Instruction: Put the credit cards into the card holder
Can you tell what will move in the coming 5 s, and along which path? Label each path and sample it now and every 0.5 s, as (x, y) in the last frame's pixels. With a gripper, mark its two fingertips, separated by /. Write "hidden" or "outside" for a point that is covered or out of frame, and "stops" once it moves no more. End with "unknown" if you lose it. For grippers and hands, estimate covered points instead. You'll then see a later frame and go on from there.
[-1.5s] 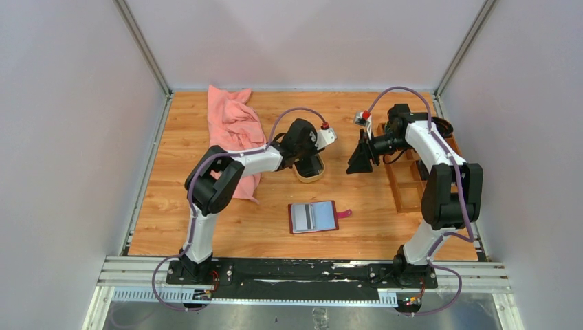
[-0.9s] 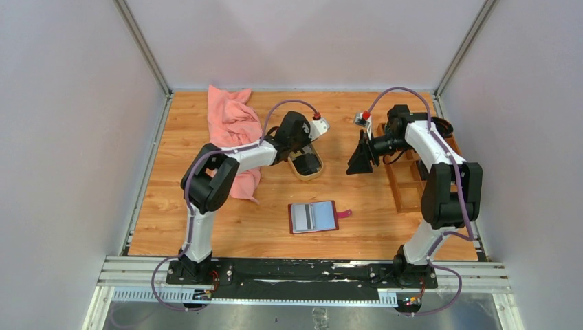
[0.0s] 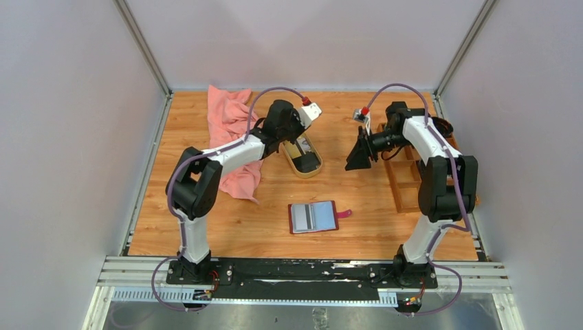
robot's left gripper: (301, 127)/(301, 127) (299, 135)/(299, 135) (297, 133)/(297, 133) (296, 132)/(296, 132) (296, 131)/(296, 131) (297, 135)/(299, 135) (293, 137)/(302, 138) (290, 140)/(298, 141) stops
robot's right gripper: (345, 167)/(346, 161) (311, 138)/(317, 136) (299, 128)/(305, 135) (295, 128)/(300, 137) (295, 127)/(299, 134) (295, 132)/(300, 137) stops

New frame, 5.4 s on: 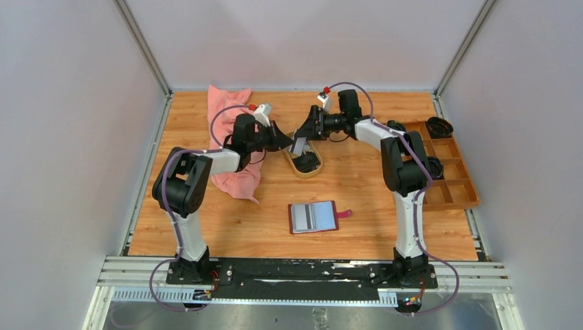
robot's right gripper: (295, 135)/(303, 138) (302, 140)/(307, 140) stops

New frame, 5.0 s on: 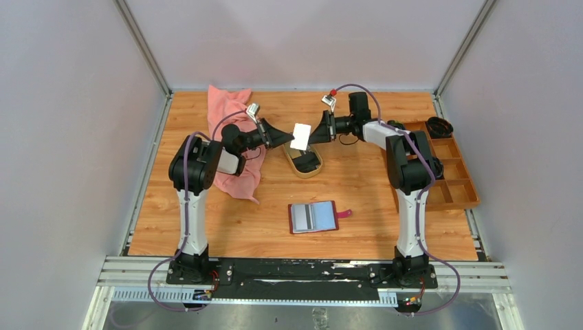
black credit card: (307, 163) (307, 163) (307, 163) (307, 136) (319, 140) (325, 168) (319, 198) (313, 209) (310, 213) (307, 214) (304, 216)
white card with dark stripe: (301, 137) (301, 140) (302, 143) (298, 160) stops
robot's left gripper: (293, 137)/(293, 137) (295, 138)/(295, 138) (296, 142)/(296, 141) (288, 131)/(291, 129) (259, 117)/(273, 122) (268, 149)/(279, 161) (287, 187)/(296, 199) (295, 196)/(301, 205) (304, 203)/(307, 208) (311, 210)/(311, 210) (300, 210)/(300, 210)
robot's right gripper: (306, 142)/(306, 142) (304, 140)/(304, 140) (304, 147)/(304, 147) (308, 140)/(308, 140) (320, 134)/(320, 134) (330, 175)/(330, 175) (316, 205)/(316, 205) (315, 213)/(315, 213) (314, 216)/(314, 216) (318, 219)/(315, 214) (338, 202)/(336, 187)

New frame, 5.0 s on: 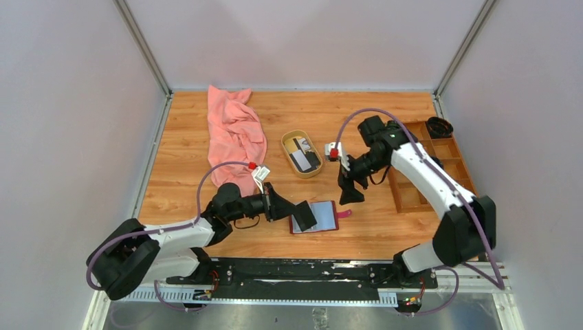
robot's right gripper: (340, 203)/(338, 183) (338, 200)/(339, 185) (336, 202)/(337, 189) (334, 205)/(336, 193) (334, 205)/(336, 193) (334, 206)/(335, 194) stops

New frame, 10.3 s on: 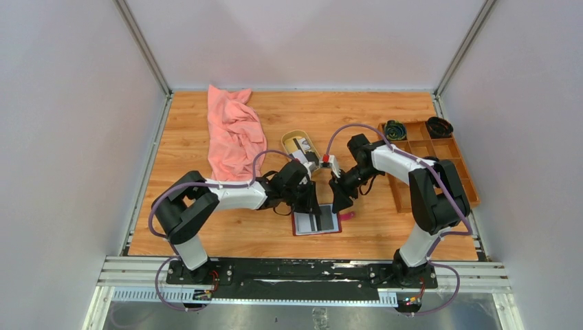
robot's left gripper: (318, 213)/(321, 213) (315, 214)/(321, 214) (314, 215)/(321, 215) (315, 213)/(321, 213) (296, 190)/(307, 193) (275, 192)/(295, 199) (282, 199)/(301, 205) stops

